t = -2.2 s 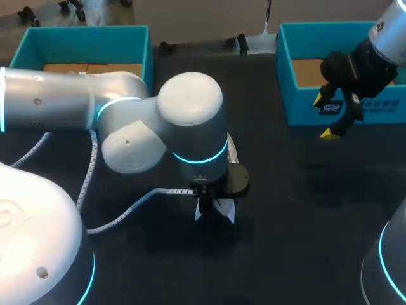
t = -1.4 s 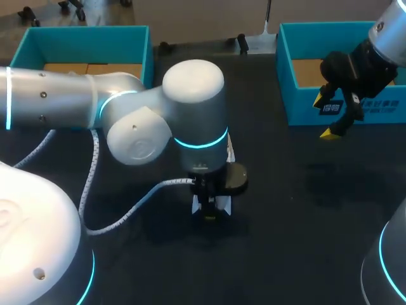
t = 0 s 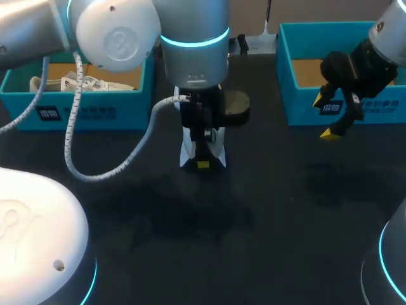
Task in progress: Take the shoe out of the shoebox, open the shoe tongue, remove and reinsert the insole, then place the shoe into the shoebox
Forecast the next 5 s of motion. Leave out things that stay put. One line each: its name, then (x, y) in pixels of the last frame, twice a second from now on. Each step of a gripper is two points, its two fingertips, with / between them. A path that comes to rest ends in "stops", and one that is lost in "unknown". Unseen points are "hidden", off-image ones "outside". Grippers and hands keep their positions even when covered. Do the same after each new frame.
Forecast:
white and beige sneaker: (202, 121) (198, 105) (179, 81) (139, 62) (90, 44) (54, 30) (35, 20) (33, 13) (32, 6) (36, 5) (46, 6)
robot's left gripper: (204, 161)/(204, 166) (204, 148)/(205, 153) (172, 119)/(171, 124) (122, 96)/(120, 101) (74, 80)/(72, 83) (39, 64)/(37, 67) (23, 50)/(21, 54) (17, 40)/(16, 43) (18, 26)/(16, 29) (22, 22)/(21, 25) (20, 23)/(17, 26)

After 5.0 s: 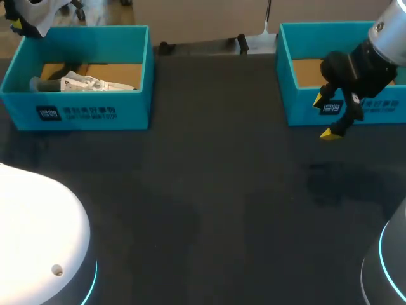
white and beige sneaker: (46, 6) (54, 9) (59, 12) (60, 14) (61, 15) (61, 16) (61, 18) (63, 21) (68, 24) (77, 32) (87, 48)
robot's left gripper: (20, 23)/(17, 26) (11, 21)/(6, 23) (13, 17)/(7, 18) (10, 17)/(4, 16) (10, 16)/(4, 15) (10, 16)/(4, 15) (9, 17)/(3, 16) (7, 19)/(1, 19) (18, 28)/(12, 28) (30, 38)/(24, 38) (42, 53)/(37, 53)

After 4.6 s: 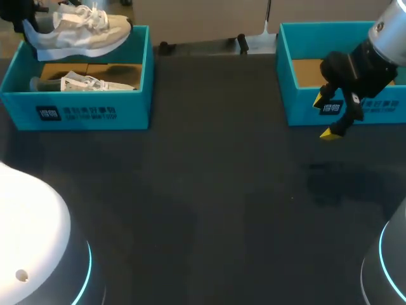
white and beige sneaker: (79, 34) (89, 52) (94, 60) stops
robot's left gripper: (32, 40)/(27, 40) (45, 57)/(39, 57) (50, 65)/(45, 65) (58, 63)/(40, 61) (58, 47)/(29, 45) (51, 35)/(20, 33) (44, 30)/(12, 29) (37, 35)/(7, 34) (34, 50)/(3, 48) (31, 65)/(10, 64) (38, 75)/(20, 73)

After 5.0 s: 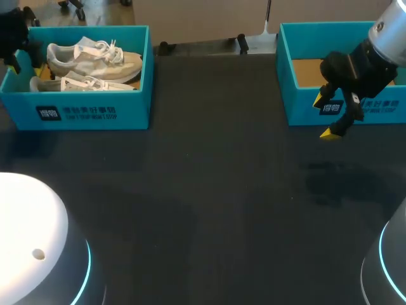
white sneaker with black N logo: (84, 93) (84, 93) (84, 93) (84, 93) (84, 93) (84, 91) (80, 79) (74, 51) (66, 23) (69, 20) (82, 29)
robot's left gripper: (38, 75)/(20, 73) (42, 83)/(27, 81) (42, 88)/(25, 87) (44, 95)/(27, 93) (45, 100)/(31, 99) (38, 99)/(32, 98) (32, 82)/(26, 81) (21, 47)/(15, 46) (12, 21)/(5, 20) (13, 21)/(6, 19) (25, 28)/(18, 26)

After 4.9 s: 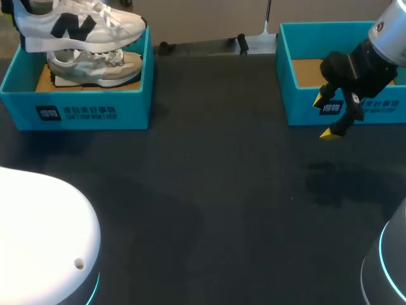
white sneaker with black N logo: (79, 25) (97, 44) (115, 64) (136, 85) (168, 115) (194, 141) (205, 168) (207, 191) (208, 200) stops
robot's left gripper: (23, 26)/(16, 25) (38, 39)/(30, 38) (48, 62)/(40, 60) (74, 91)/(66, 90) (102, 120)/(94, 119) (127, 146)/(119, 145) (139, 165)/(132, 164) (142, 188)/(136, 187) (151, 194)/(145, 193) (155, 199)/(142, 196) (168, 196)/(133, 190)

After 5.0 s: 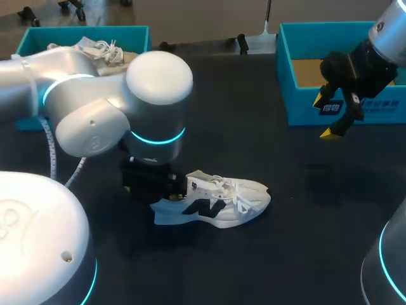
robot's left gripper: (168, 196)/(133, 190) (174, 178)/(137, 181) (176, 162)/(138, 171) (151, 151)/(115, 172) (115, 156)/(82, 178) (106, 161)/(74, 185) (95, 151)/(71, 177) (65, 143)/(47, 172) (51, 152)/(39, 183) (65, 170)/(53, 202) (70, 173)/(58, 204)

